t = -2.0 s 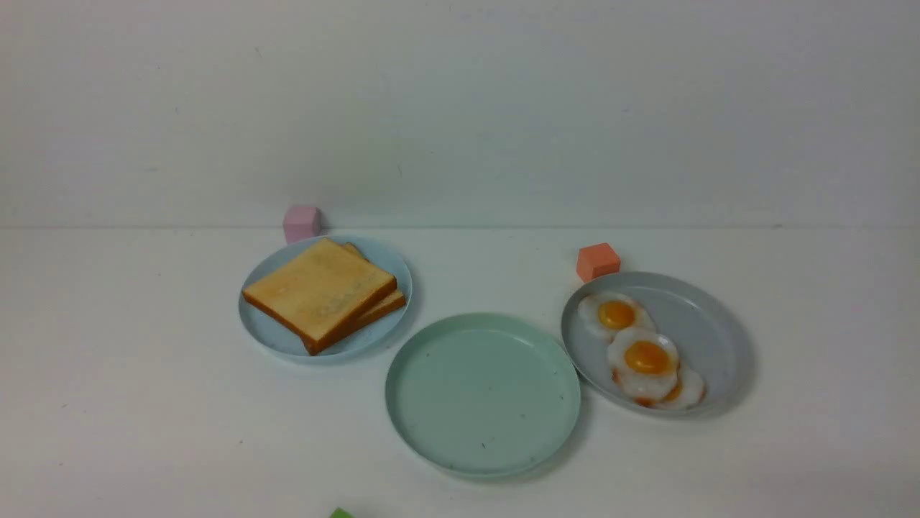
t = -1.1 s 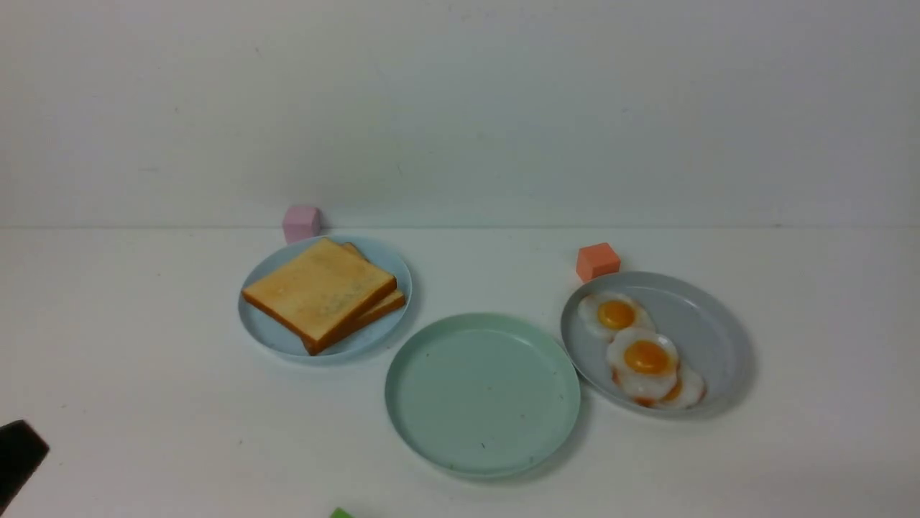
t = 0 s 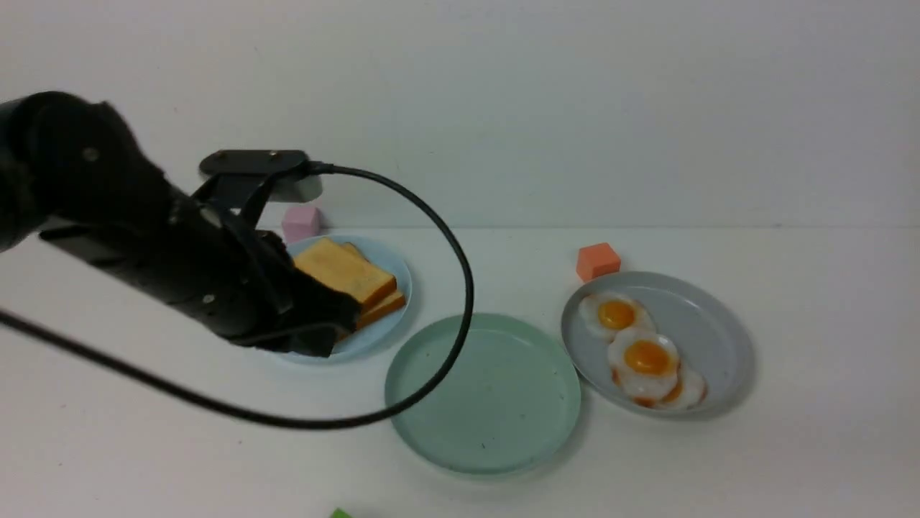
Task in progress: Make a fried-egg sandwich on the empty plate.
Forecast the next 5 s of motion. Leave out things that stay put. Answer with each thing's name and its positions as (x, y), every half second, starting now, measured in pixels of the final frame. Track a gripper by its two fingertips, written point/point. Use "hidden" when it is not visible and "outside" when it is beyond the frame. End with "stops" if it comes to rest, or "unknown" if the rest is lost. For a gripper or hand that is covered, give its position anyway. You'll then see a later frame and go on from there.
toast slice: (319, 291) (319, 291) (319, 291) (319, 291) (328, 285) (373, 258) (450, 318) (484, 376) (477, 393) stops
robot's left gripper: (323, 348)/(323, 348) (331, 299)/(341, 302) (313, 295)/(349, 311) (317, 298)/(347, 322) (325, 316)/(340, 326) (333, 270)/(338, 273) (510, 378)/(514, 383) (489, 395)/(498, 408) (480, 371)/(510, 407) (342, 292)/(342, 292) (114, 446)/(114, 446)
robot's right gripper: outside outside outside outside outside outside outside outside outside (762, 385)/(788, 366) (667, 350)/(697, 338)

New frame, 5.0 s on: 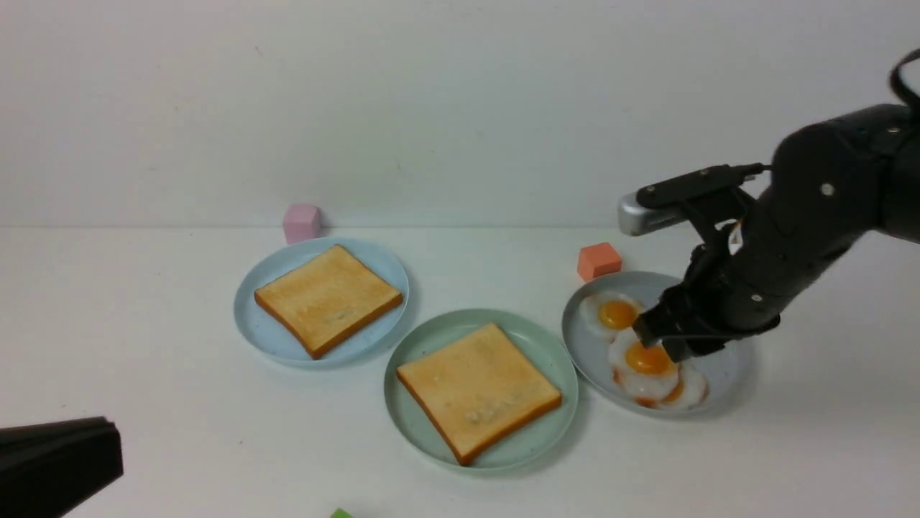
fried egg: (644, 364) (644, 364) (644, 364) (635, 363) (625, 361) (649, 333) (601, 315) (461, 377) (461, 399) stops
robot's left gripper: (114, 446)/(114, 446) (111, 452)/(111, 452) (111, 452)/(111, 452) (111, 453)/(111, 453) (119, 464)/(119, 464) (121, 467)/(121, 467) (111, 452)/(111, 452) (102, 439)/(103, 440) (101, 437)/(102, 439) (202, 450)/(202, 450) (312, 331)/(312, 331)
robot's right gripper: (667, 350)/(697, 338) (650, 338)/(699, 342) (621, 349)/(676, 361) (615, 348)/(664, 359) (652, 354)/(658, 355) (672, 336)/(679, 336) (621, 284)/(628, 285) (482, 362)/(488, 363) (470, 352)/(504, 357) (600, 284)/(614, 282) (761, 395)/(763, 394)

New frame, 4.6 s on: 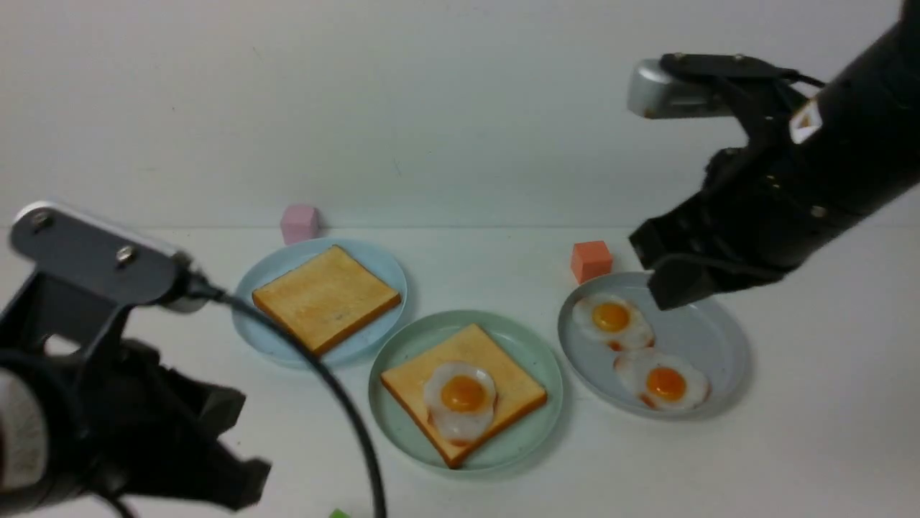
toast slice: (328, 299) (328, 299) (328, 299) (328, 299) (322, 289) (450, 355) (470, 379) stops
robot's left gripper: (223, 407)/(223, 407) (325, 320)/(325, 320) (337, 305)/(346, 312) (323, 328)/(347, 347) (328, 309)/(328, 310) (449, 378)/(449, 378) (463, 412)/(463, 412) (455, 411)/(466, 429) (469, 310)/(484, 322) (186, 418)/(186, 418) outside
robot's right gripper: (657, 295)/(661, 294) (776, 408)/(778, 407) (895, 411)/(897, 408) (904, 401)/(907, 397) outside outside outside outside outside outside outside

